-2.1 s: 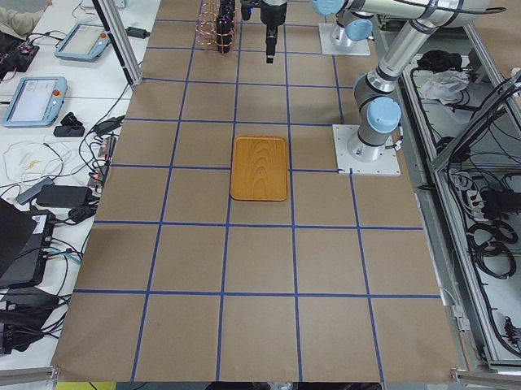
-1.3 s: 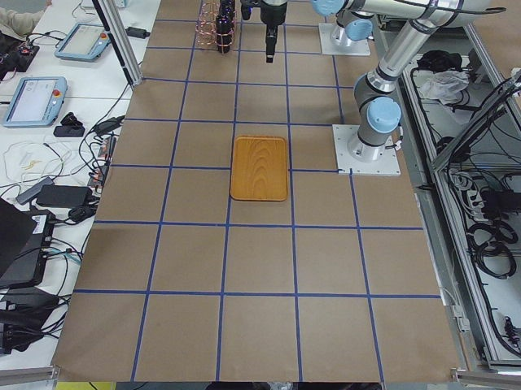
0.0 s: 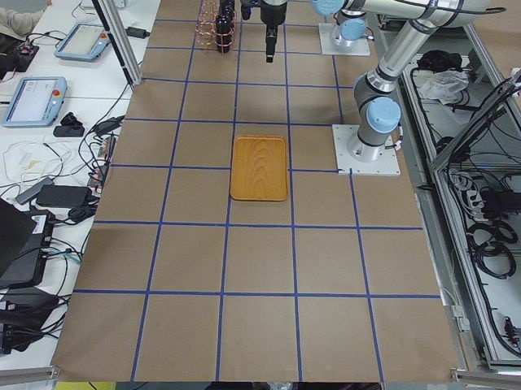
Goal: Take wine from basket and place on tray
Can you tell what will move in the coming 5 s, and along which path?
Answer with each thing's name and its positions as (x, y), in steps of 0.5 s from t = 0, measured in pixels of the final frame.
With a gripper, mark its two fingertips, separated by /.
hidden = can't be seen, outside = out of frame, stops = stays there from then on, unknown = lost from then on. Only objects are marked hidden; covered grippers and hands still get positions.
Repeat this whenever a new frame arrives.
dark wine bottle: (225, 19) (225, 19) (225, 18) (226, 14) (227, 4) (239, 26) (250, 48) (257, 70) (259, 92) stops
robot's left gripper: (270, 62)/(271, 46) (270, 62)/(271, 46) (269, 61)/(270, 45) (269, 61)/(270, 45) (269, 62)/(270, 46) (266, 65)/(269, 49) (263, 81)/(265, 63) (264, 92)/(270, 74) (265, 95)/(271, 76) (264, 95)/(270, 76) (265, 88)/(269, 70)
robot's right gripper: outside outside (226, 2)/outside (225, 0)/outside outside outside (255, 25)/(257, 20) (257, 61)/(260, 57) (260, 77)/(263, 72) (257, 76)/(264, 66) (251, 41)/(258, 29)

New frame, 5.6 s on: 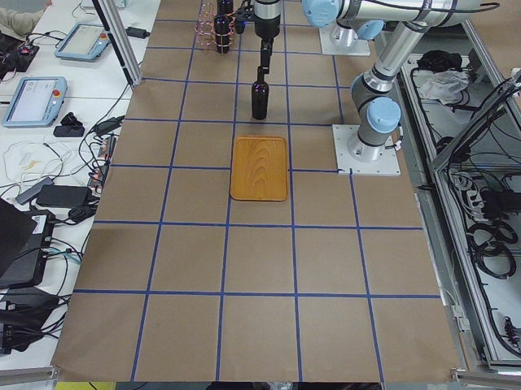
robot's left gripper: (267, 69)/(270, 52) (266, 74)/(270, 59) (264, 78)/(268, 63) (265, 84)/(268, 71) (265, 85)/(268, 76) (266, 81)/(266, 81) (265, 82)/(266, 79) (264, 84)/(268, 70) (263, 85)/(267, 71) (264, 84)/(266, 75) (264, 83)/(265, 78)
robot's right gripper: (266, 7)/outside outside outside outside outside outside outside outside outside outside outside

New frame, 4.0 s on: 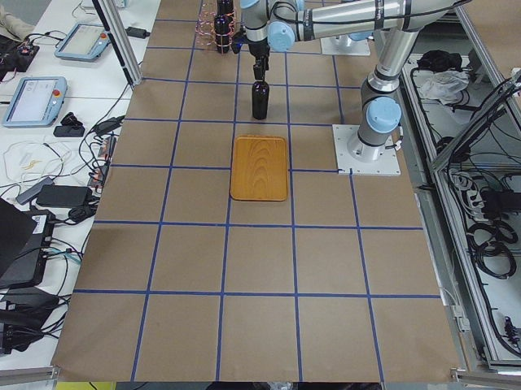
dark wine bottle: (260, 97) (259, 96) (258, 95) (257, 104) (255, 121) (252, 139) (253, 142) (254, 146) stops
robot's left gripper: (263, 85)/(267, 71) (264, 84)/(266, 76) (264, 83)/(265, 78) (259, 80)/(261, 75) (253, 99)/(256, 94) (257, 127)/(260, 121) (258, 134)/(260, 127) (257, 135)/(260, 129) (257, 136)/(260, 129) (258, 133)/(265, 114) (263, 104)/(264, 86)
robot's right gripper: outside outside outside outside outside (255, 1)/outside outside outside outside outside outside

